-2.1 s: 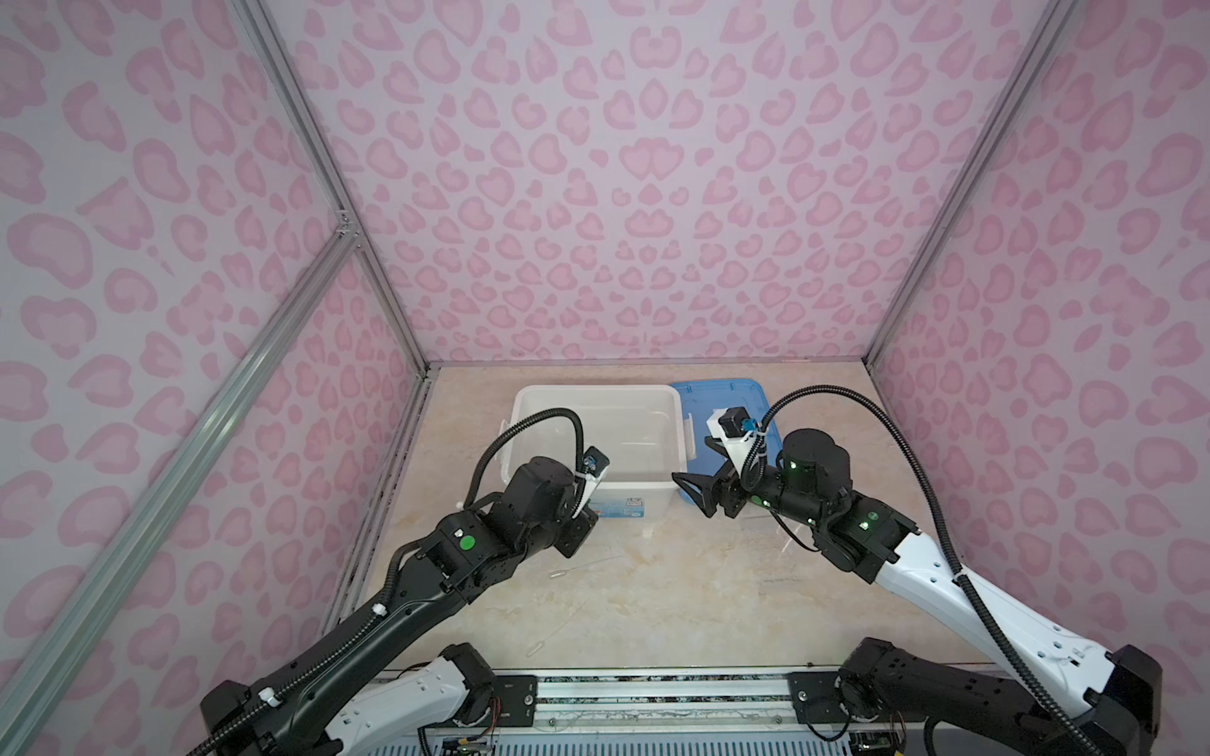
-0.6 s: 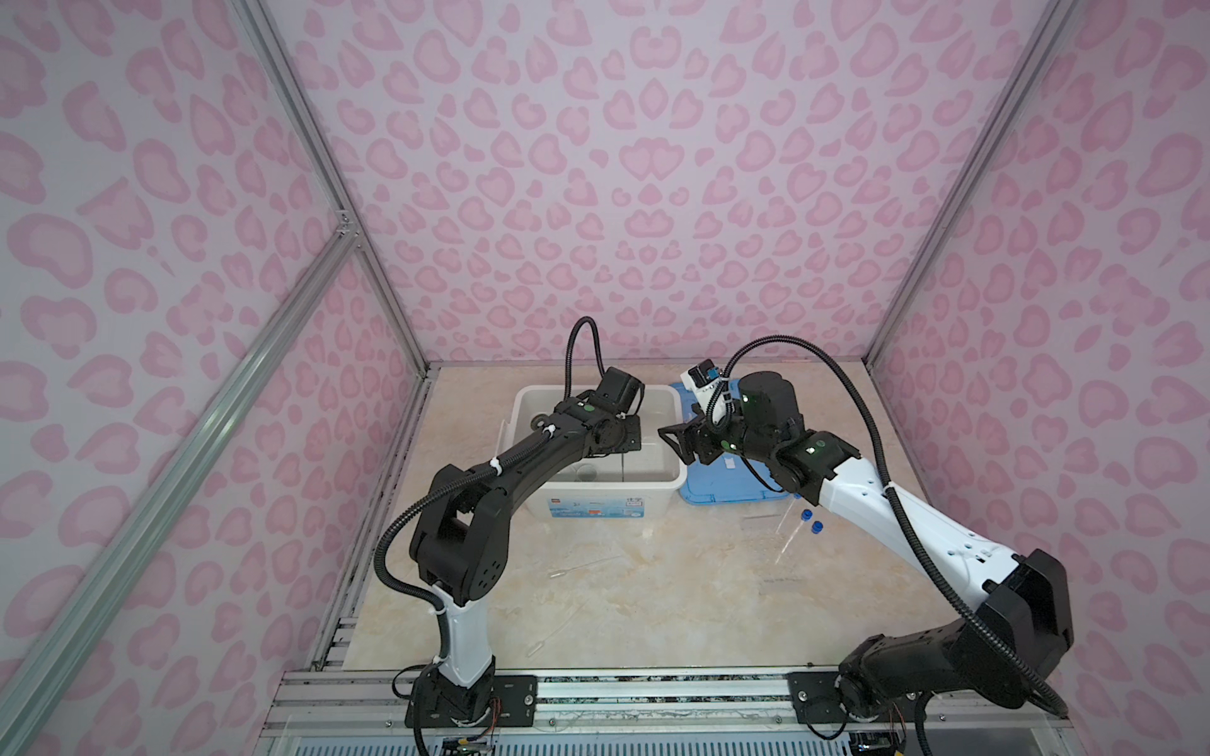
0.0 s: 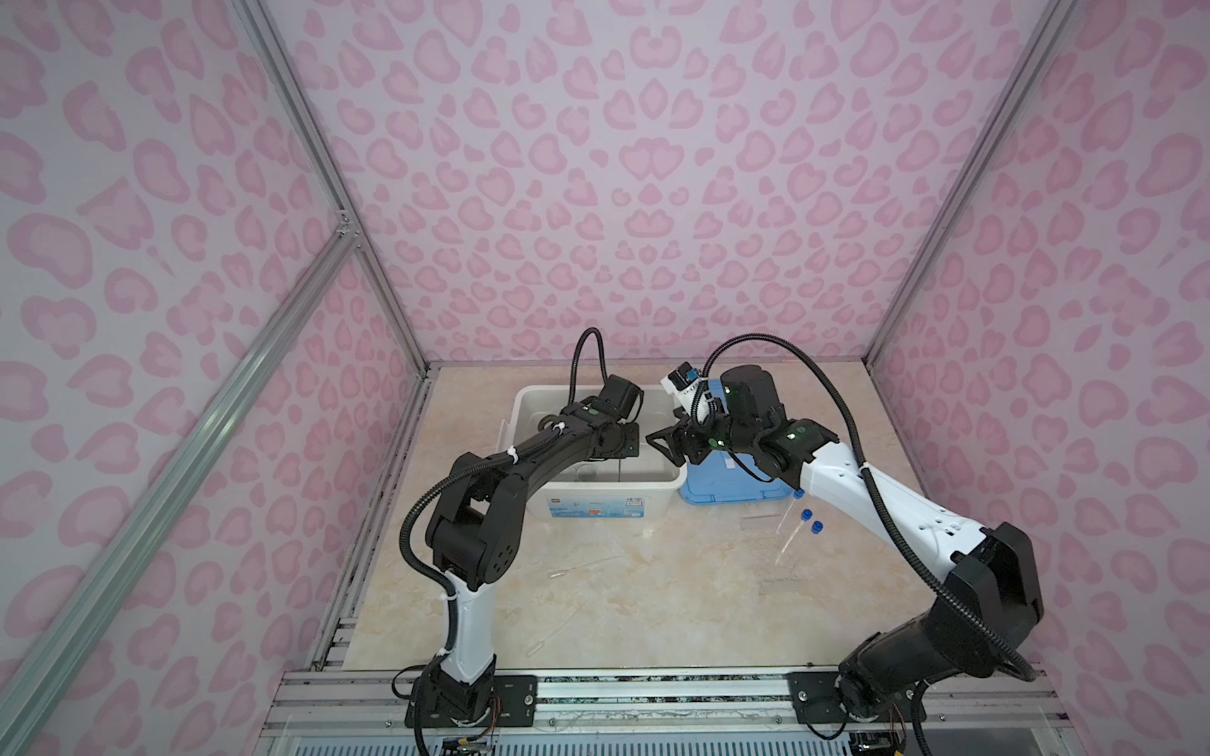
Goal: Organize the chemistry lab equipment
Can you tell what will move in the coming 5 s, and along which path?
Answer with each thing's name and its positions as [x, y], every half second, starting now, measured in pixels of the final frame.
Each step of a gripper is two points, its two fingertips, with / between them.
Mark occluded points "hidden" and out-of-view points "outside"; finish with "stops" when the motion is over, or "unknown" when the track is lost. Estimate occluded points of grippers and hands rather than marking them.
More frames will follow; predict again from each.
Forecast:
robot's left gripper: [621, 445]/[622, 445] [616, 456]/[619, 456] [607, 459]/[625, 459] [595, 432]/[631, 432] [568, 431]/[614, 431] [538, 533]/[584, 533] [539, 609]/[583, 606] [526, 643]/[565, 639] [531, 643]/[555, 641] [549, 634]/[559, 633] [566, 624]/[568, 624]
robot's right gripper: [647, 439]/[674, 414] [644, 446]/[670, 420] [645, 445]/[671, 420] [650, 431]/[679, 404] [668, 442]/[702, 409] [659, 493]/[689, 452] [650, 519]/[675, 474] [648, 515]/[673, 470] stops

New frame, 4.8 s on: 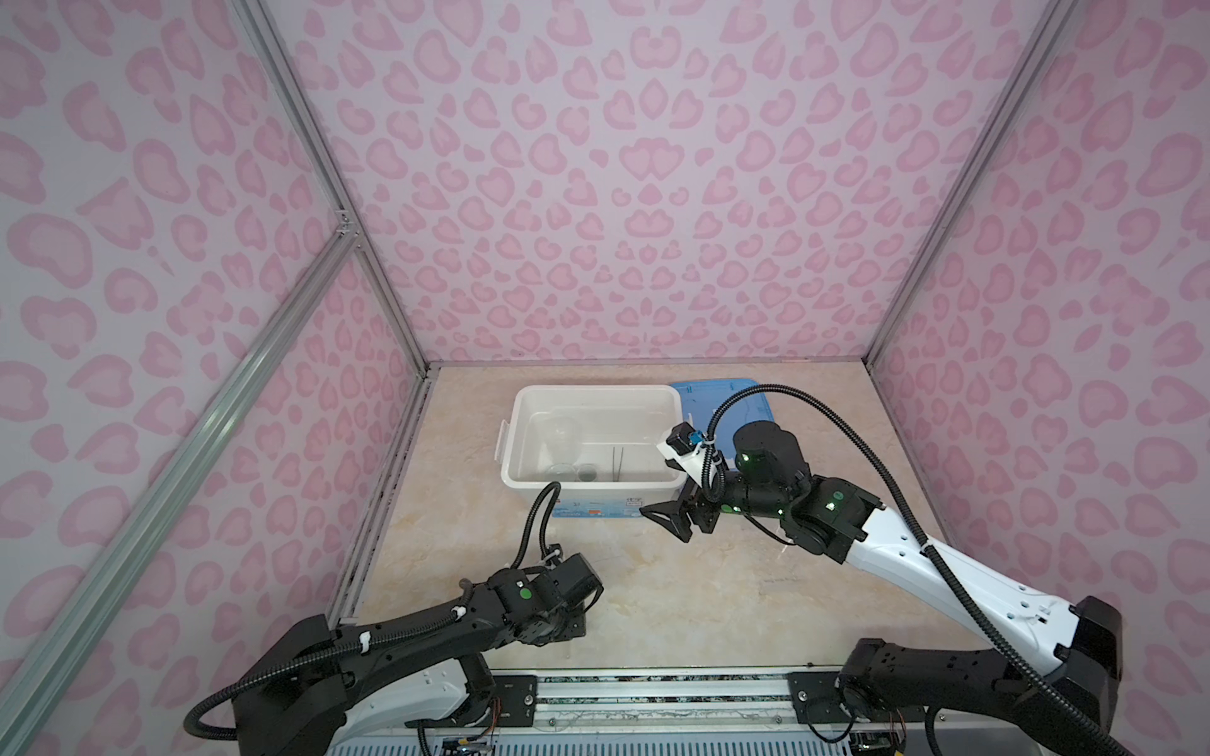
robot's left gripper: [564, 626]/[567, 625] [566, 614]/[567, 614] [574, 530]/[576, 530] [611, 440]/[613, 440] [635, 426]/[636, 426] [653, 440]/[654, 439] [658, 454]/[659, 454] [657, 464]/[662, 463] [647, 464]/[667, 461] [634, 444]/[670, 440] [612, 419]/[654, 416]
robot's right gripper: [642, 510]/[666, 464] [653, 500]/[680, 457] [645, 491]/[670, 451] [659, 433]/[692, 406] [667, 426]/[700, 403] [675, 429]/[708, 407] [673, 434]/[705, 412] [673, 433]/[705, 411] [673, 433]/[705, 412] [675, 430]/[707, 407] [681, 423]/[715, 399]

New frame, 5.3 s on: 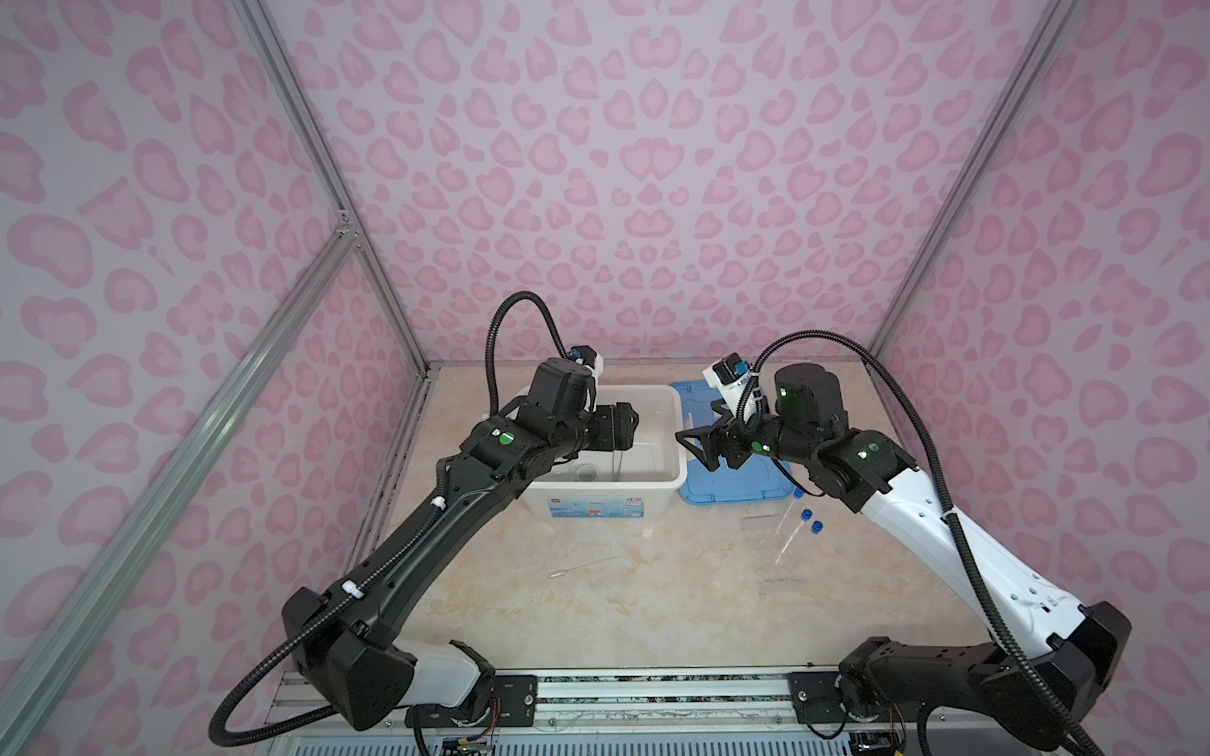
robot's left gripper: [595, 419]/[637, 420] [555, 509]/[597, 516] [548, 565]/[586, 562] [551, 570]/[587, 569] [561, 575]/[594, 575] [587, 588]/[611, 592] [590, 604]/[602, 607] [600, 608]/[603, 609] [599, 595]/[600, 595] [600, 528]/[601, 528] [634, 443]/[635, 443]
robot's right gripper: [677, 437]/[710, 407] [655, 501]/[684, 460] [653, 513]/[681, 472] [654, 517]/[682, 475] [655, 517]/[683, 476] [655, 515]/[683, 475] [656, 514]/[685, 474] [655, 514]/[686, 473] [656, 510]/[687, 470] [669, 472]/[706, 437] [670, 430]/[711, 405]

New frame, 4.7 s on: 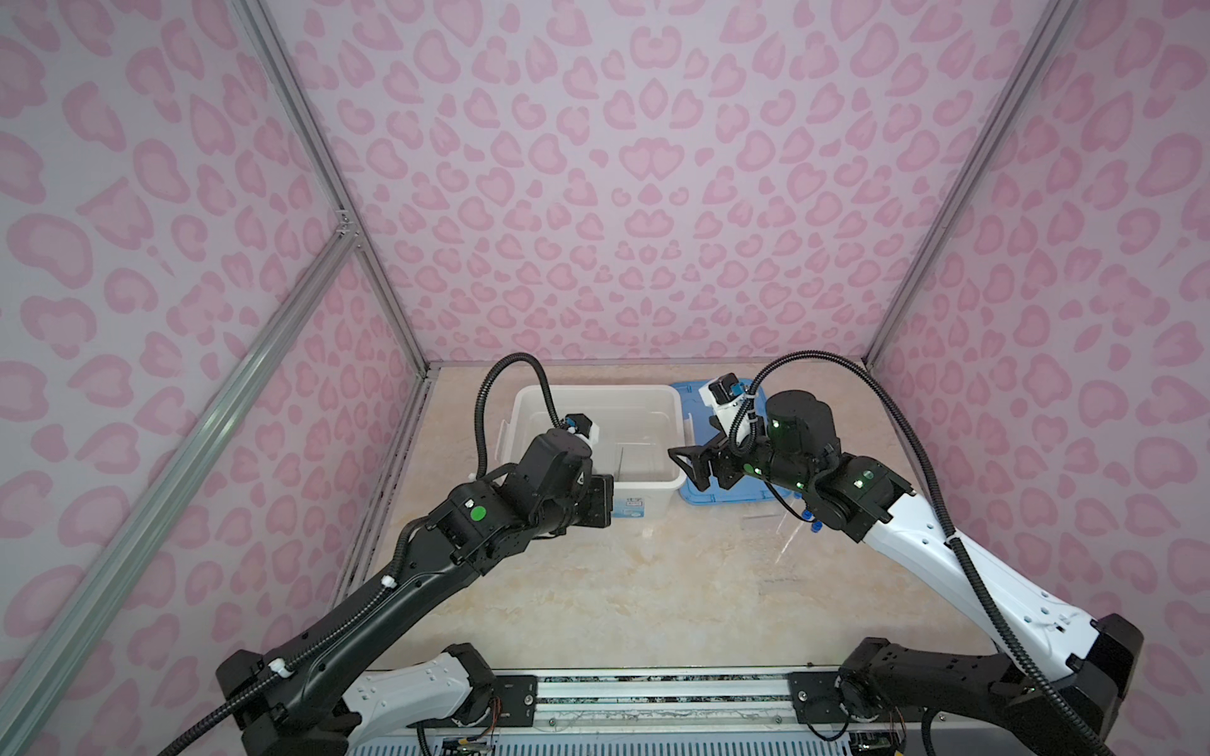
robot's left gripper: [611, 490]/[612, 490] [641, 439]/[642, 439] [652, 456]/[654, 456] [658, 474]/[658, 474] [656, 480]/[658, 480] [651, 481]/[662, 480] [637, 460]/[670, 459] [618, 430]/[664, 426] [596, 438]/[641, 431] [603, 453]/[646, 447] [604, 455]/[647, 452]
robot's right gripper: [670, 452]/[708, 422] [676, 426]/[716, 403] [676, 434]/[715, 408] [674, 435]/[713, 409] [673, 436]/[711, 410] [672, 437]/[710, 411] [678, 428]/[718, 403] [739, 403]/[786, 396] [782, 431]/[814, 433] [779, 444]/[795, 444] [778, 447]/[787, 447]

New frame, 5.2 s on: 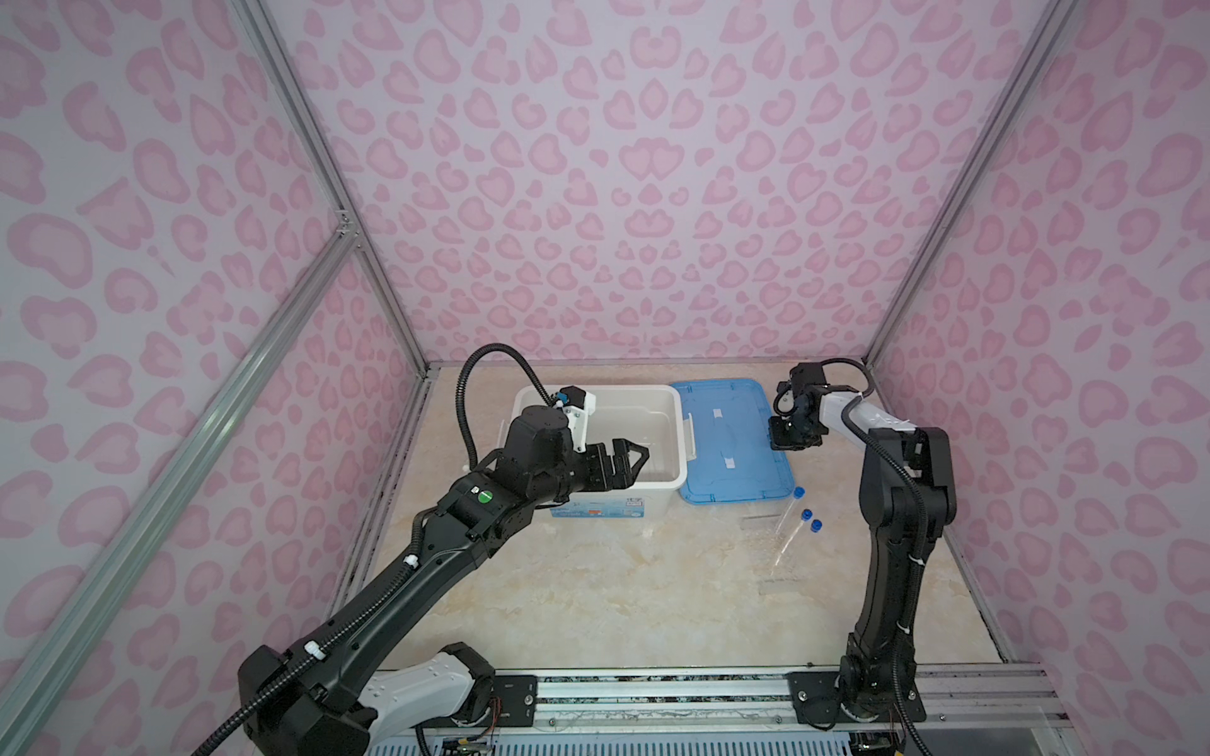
blue plastic lid: [730, 438] [747, 423] [775, 390] [800, 355] [726, 359] [715, 369] [700, 378] [660, 364] [588, 380] [577, 406] [610, 429]
robot's left gripper: [604, 456]/[647, 453] [607, 454]/[650, 451] [634, 436]/[671, 438] [644, 409]/[680, 422] [651, 405]/[685, 417] [646, 400]/[669, 406] [647, 404]/[654, 405] [634, 404]/[637, 404] [549, 394]/[554, 396] [563, 422]/[567, 426] [588, 445]/[592, 450]
robot's right gripper: [780, 446]/[781, 446] [803, 424]/[804, 424] [837, 391]/[839, 391] [870, 372]/[873, 372] [808, 373]/[810, 373] [792, 381]/[793, 381] [771, 385]/[773, 384] [739, 389]/[766, 385] [717, 375]/[744, 373] [702, 355]/[727, 361] [695, 361]/[720, 374]

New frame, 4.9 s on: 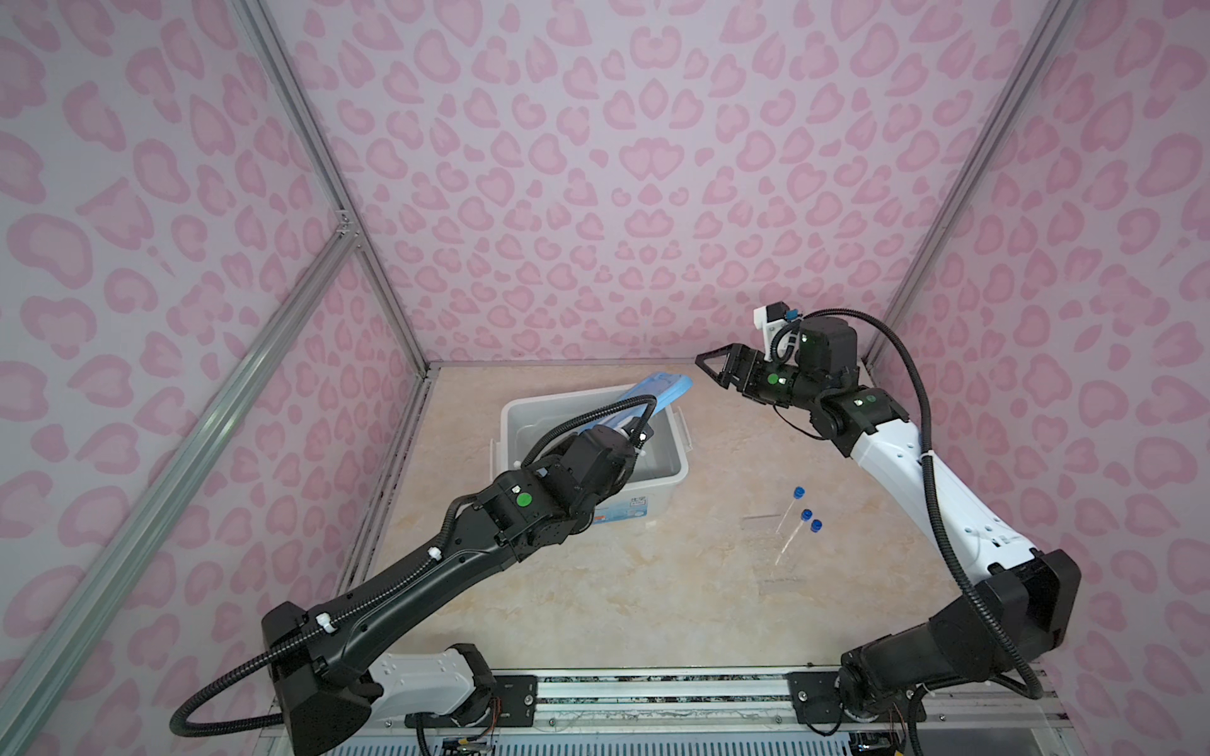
blue plastic lid: [609, 427] [616, 437] [611, 444] [605, 444] [596, 442] [594, 444] [593, 446] [590, 446] stops
robot's left gripper: [585, 444]/[589, 448] [596, 453]/[607, 469] [597, 472]/[616, 498] [595, 478]/[618, 504] [580, 481]/[605, 504] [570, 486]/[606, 508] [514, 470]/[548, 459] [496, 458]/[526, 441] stops
robot's right gripper: [697, 359]/[723, 371] [681, 385]/[702, 395] [680, 419]/[696, 427] [676, 430]/[691, 435] [672, 434]/[685, 436] [670, 432]/[682, 434] [668, 432]/[681, 434] [665, 433]/[678, 434] [665, 430]/[677, 431] [661, 433]/[671, 433] [658, 423]/[667, 423]

